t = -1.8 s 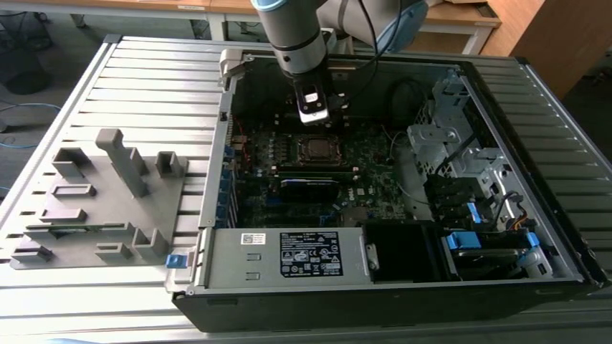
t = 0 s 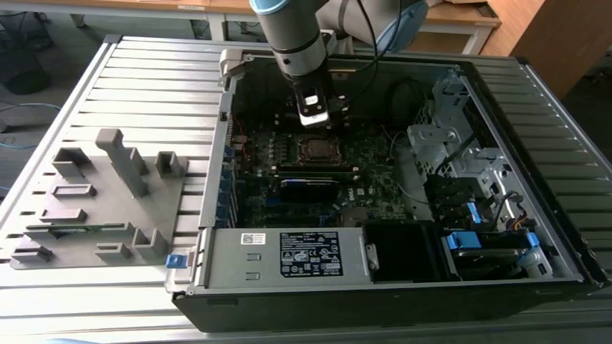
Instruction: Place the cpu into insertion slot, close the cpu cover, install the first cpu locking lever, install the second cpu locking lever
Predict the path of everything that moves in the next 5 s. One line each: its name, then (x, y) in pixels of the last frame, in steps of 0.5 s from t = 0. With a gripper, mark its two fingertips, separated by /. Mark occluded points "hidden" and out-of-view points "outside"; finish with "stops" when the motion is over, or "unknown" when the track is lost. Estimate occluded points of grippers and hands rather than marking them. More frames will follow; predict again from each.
gripper: (330, 133)/(329, 133) (330, 131)/(330, 131) (331, 127)/(330, 127) (331, 125)/(331, 125) (331, 125)/(330, 125) (326, 126)/(326, 126) (320, 128)/(319, 128) stops

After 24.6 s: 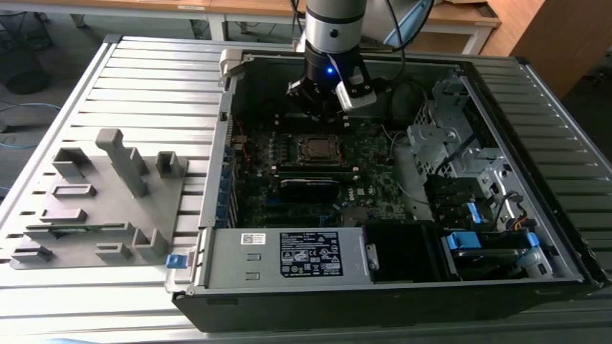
gripper: (325, 129)/(325, 129) (325, 128)/(325, 128) (325, 126)/(325, 126) (325, 126)/(325, 126) (326, 128)/(325, 128) (326, 131)/(326, 131) (327, 135)/(326, 135) (327, 138)/(327, 138) (328, 142)/(327, 142) stops

